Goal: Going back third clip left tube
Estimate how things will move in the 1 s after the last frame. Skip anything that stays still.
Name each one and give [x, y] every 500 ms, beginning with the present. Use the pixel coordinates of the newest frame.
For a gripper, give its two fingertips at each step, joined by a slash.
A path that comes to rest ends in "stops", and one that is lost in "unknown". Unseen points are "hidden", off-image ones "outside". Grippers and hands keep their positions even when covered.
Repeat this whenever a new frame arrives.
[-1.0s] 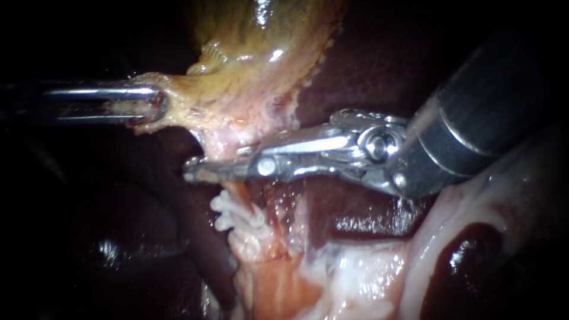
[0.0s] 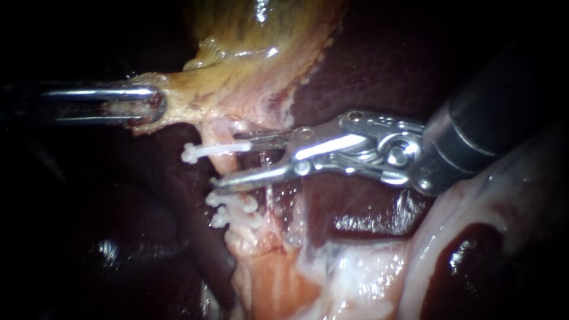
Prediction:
right gripper: [234, 136]/[212, 187] [302, 142]/[298, 199] [334, 140]/[336, 201]

